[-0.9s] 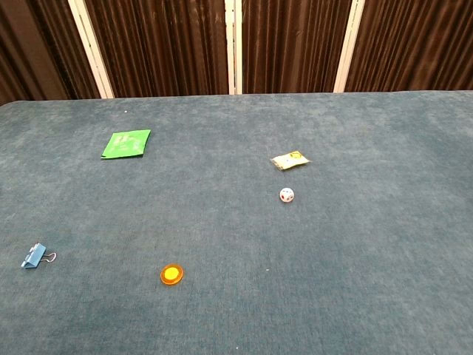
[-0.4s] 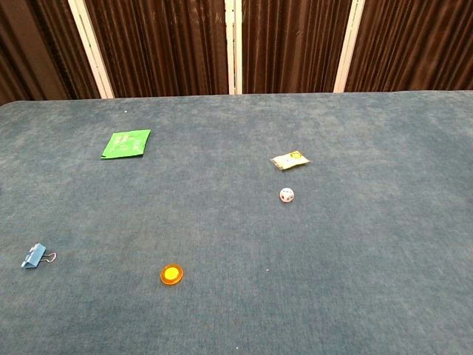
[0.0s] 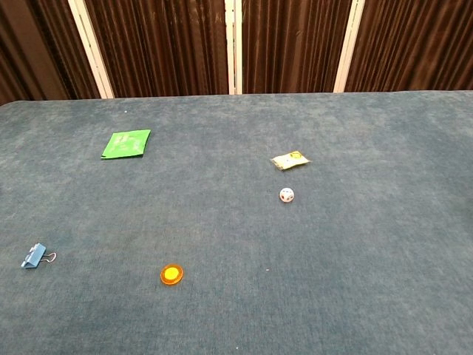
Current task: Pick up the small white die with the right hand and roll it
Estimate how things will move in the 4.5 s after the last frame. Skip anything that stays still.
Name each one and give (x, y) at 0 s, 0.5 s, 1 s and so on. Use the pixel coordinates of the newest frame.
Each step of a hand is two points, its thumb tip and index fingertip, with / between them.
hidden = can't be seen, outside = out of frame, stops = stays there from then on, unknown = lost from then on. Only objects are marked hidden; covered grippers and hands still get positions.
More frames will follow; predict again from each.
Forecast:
small white die: (287, 195) (287, 195) (287, 195) (287, 195) (287, 195) (287, 196) (282, 188) (310, 133) (321, 203) (288, 279)
right robot hand: outside (392, 178)/(358, 134) (328, 197)/(302, 161) (302, 199)/(284, 174) (300, 202)/(285, 181) (294, 202)/(286, 189) (286, 191)/(281, 182) (314, 135)/(309, 125) (363, 122)/(341, 94) (430, 95)/(419, 45)

